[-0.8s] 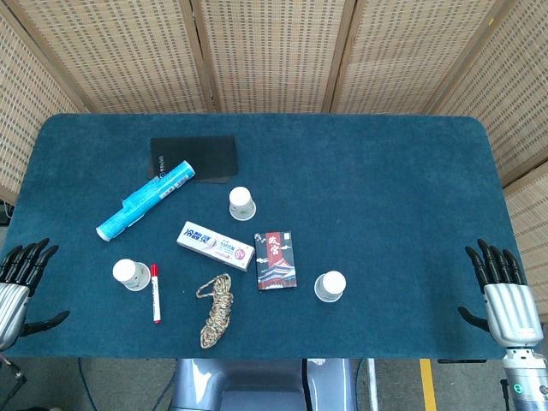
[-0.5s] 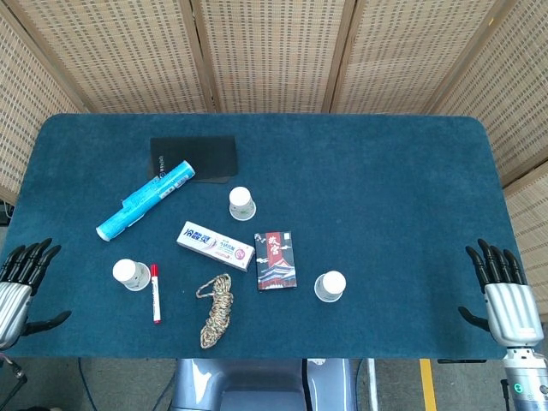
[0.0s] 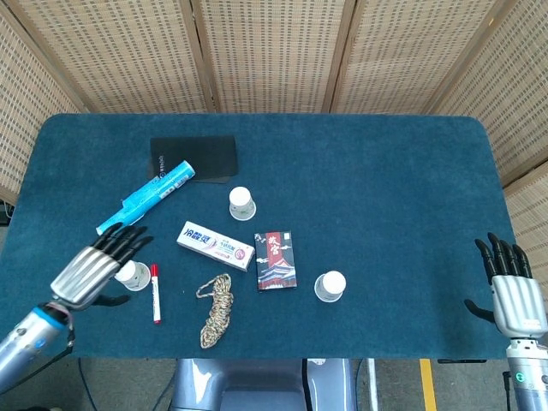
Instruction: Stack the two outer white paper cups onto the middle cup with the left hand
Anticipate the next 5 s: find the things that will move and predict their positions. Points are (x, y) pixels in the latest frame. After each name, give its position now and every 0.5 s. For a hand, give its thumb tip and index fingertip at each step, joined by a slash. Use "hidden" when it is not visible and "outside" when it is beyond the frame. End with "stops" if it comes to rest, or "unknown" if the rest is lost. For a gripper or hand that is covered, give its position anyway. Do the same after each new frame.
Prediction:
white paper cup: (330, 286) (330, 286) (330, 286) (330, 286) (335, 284) (331, 248) (284, 190) (249, 179) (240, 184) (240, 196) (241, 202)
left robot hand: (129, 297)/(152, 238) (214, 282)/(265, 244) (306, 276)/(344, 262) (326, 285)/(363, 275) (332, 287)/(361, 277) (325, 254)/(356, 242) (279, 199)/(305, 178) (242, 192)/(261, 167) (232, 196)/(250, 171) (232, 205)/(255, 169) (233, 210)/(263, 163)
right robot hand: (466, 301)/(477, 240) (474, 296)/(490, 236) (483, 294)/(501, 233) (489, 296)/(509, 236) (490, 296)/(511, 235) (485, 296)/(503, 236) (477, 297)/(491, 238) (473, 299)/(486, 239) stops

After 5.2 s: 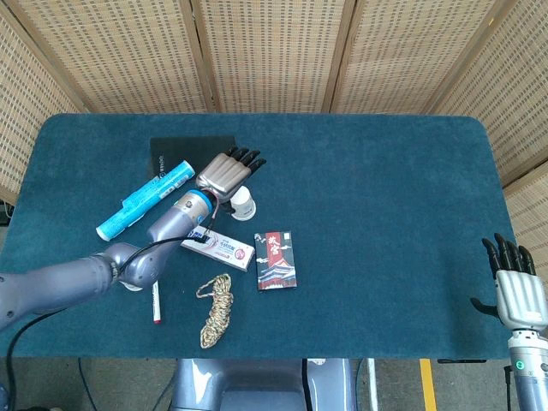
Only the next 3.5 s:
white paper cup: (131, 274) (131, 274) (131, 274) (131, 274) (131, 271) (148, 247) (199, 205) (224, 193)
left robot hand: (233, 212)/(265, 161) (164, 254)/(194, 199) (118, 285)/(141, 234) (120, 291)/(137, 252) (120, 284)/(131, 257) (136, 260)/(148, 232) (188, 217)/(202, 189) (214, 204)/(227, 177)
right robot hand: (472, 300)/(484, 240) (466, 302)/(476, 242) (462, 304)/(469, 244) (462, 304)/(469, 244) (462, 304)/(469, 244) (462, 304)/(469, 244) (464, 303)/(472, 243) (467, 302)/(477, 242)

